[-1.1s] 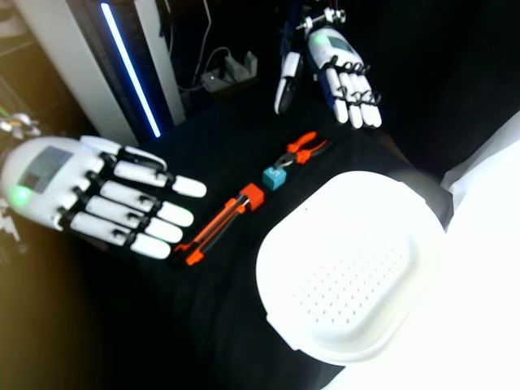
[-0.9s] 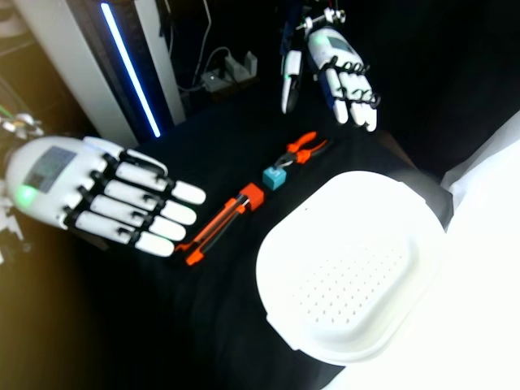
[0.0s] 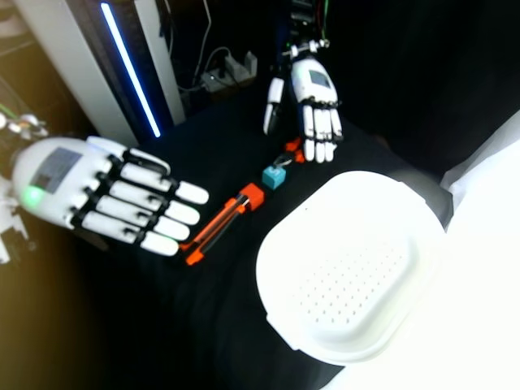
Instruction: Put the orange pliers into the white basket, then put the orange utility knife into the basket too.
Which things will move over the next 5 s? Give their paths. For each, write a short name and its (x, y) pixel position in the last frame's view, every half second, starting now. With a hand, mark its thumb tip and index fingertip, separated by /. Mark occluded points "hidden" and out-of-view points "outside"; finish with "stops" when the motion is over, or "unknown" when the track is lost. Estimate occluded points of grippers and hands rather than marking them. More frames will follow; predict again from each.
orange pliers: (301, 151) (302, 139) (302, 127) (329, 114) (345, 172) (349, 222) (355, 231) (357, 231) (357, 231) (344, 227) (344, 227)
orange and black utility knife: (210, 232) (210, 232) (210, 232) (210, 232) (210, 232) (210, 232) (210, 232) (210, 232) (208, 232) (179, 206) (172, 184)
white basket: (350, 266) (350, 266) (350, 266) (350, 266) (350, 266) (350, 266) (350, 266) (350, 266) (350, 266) (335, 261) (335, 261)
blue cube: (274, 177) (273, 177) (272, 176) (272, 176) (272, 176) (272, 176) (272, 176) (272, 176) (272, 176) (266, 177) (262, 176)
left robot hand: (166, 172)/(205, 197) (166, 172)/(206, 197) (167, 172)/(206, 197) (167, 172)/(206, 199) (171, 175)/(211, 200) (171, 177)/(212, 200) (187, 180)/(232, 199) (206, 193)/(245, 206) (221, 209)/(247, 214) (203, 185)/(234, 193) (195, 165)/(236, 163)
right robot hand: (267, 131)/(310, 158) (272, 135)/(306, 152) (277, 139)/(302, 145) (308, 136)/(338, 136) (320, 186)/(353, 202) (309, 201)/(368, 248) (317, 156)/(391, 193) (324, 126)/(394, 149) (321, 116)/(381, 132) (327, 110)/(389, 122) (324, 112)/(384, 125)

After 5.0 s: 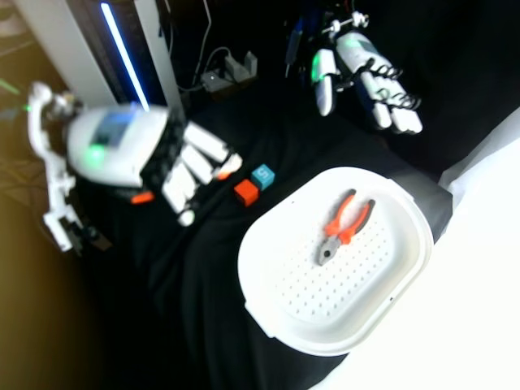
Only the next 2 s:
orange and black utility knife: (172, 184) (229, 219) (286, 254) (308, 272) (321, 283)
left robot hand: (195, 165)/(236, 163) (251, 195)/(287, 194) (307, 224)/(338, 225) (235, 172)/(301, 173) (191, 141)/(279, 141)
right robot hand: (324, 112)/(384, 125) (322, 112)/(382, 125) (319, 111)/(380, 125) (321, 101)/(384, 108) (323, 94)/(386, 98)

